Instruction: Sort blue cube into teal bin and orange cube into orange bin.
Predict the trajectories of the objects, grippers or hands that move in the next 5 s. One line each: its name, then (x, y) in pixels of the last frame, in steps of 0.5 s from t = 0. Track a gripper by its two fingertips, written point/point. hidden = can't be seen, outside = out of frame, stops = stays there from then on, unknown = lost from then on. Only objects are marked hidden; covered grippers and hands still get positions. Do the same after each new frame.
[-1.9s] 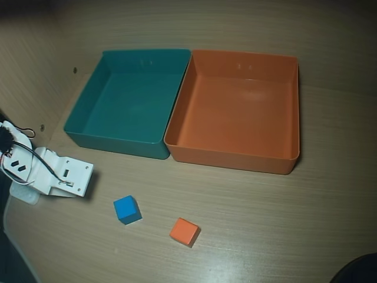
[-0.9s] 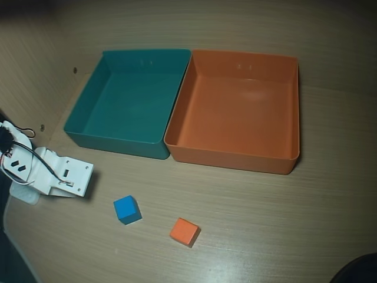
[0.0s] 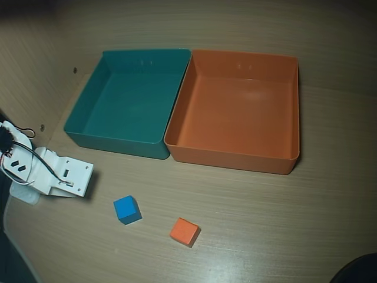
gripper: (75, 198)/(75, 198) (75, 198)/(75, 198) (75, 198)/(75, 198) (75, 198)/(75, 198) (68, 192)/(69, 190) (81, 183)/(87, 163) (112, 215)/(113, 192) (125, 223)/(123, 201) (126, 225)/(122, 194) (127, 227)/(122, 197) (127, 228)/(125, 214)

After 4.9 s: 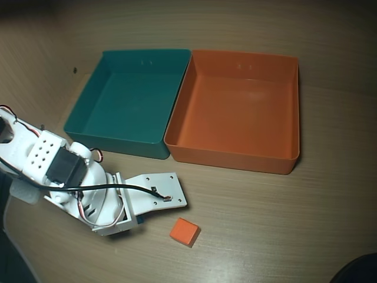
blue cube: (130, 212) (132, 213) (124, 169) (125, 105) (119, 97) (121, 105) (126, 113) (128, 116) stops
gripper: (127, 228)/(125, 213) (128, 228)/(126, 213) (115, 194)/(119, 178) (130, 106)/(129, 94) (119, 108)/(116, 98) (132, 114)/(130, 104) (133, 114)/(130, 103) (134, 116)/(129, 94) (133, 124)/(133, 123) (122, 167)/(123, 166) (168, 229)/(178, 208)

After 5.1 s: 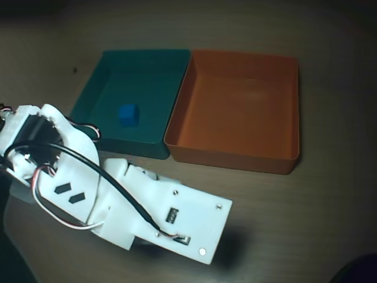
orange cube: hidden hidden hidden hidden (191, 179) (196, 93) (214, 79) (220, 99) (220, 116) (220, 123) (220, 123)
gripper: (174, 240)/(191, 208) (184, 258)/(204, 223) (187, 250)/(204, 218) (187, 251)/(195, 237) (199, 185)/(205, 166) (204, 97)/(203, 82) (232, 91)/(229, 78) (234, 107)/(231, 95) (233, 112)/(228, 89) (234, 112)/(231, 100) (233, 110)/(233, 110)

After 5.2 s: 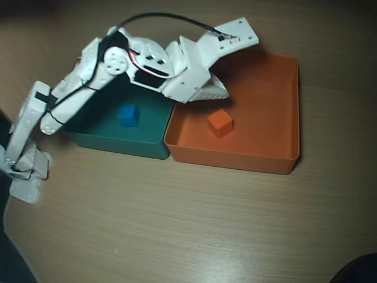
gripper: (231, 94)/(230, 93) (177, 100)/(177, 99) (96, 150)/(96, 149) (76, 174)/(76, 173) (80, 193)/(81, 192) (81, 198)/(82, 198) stops

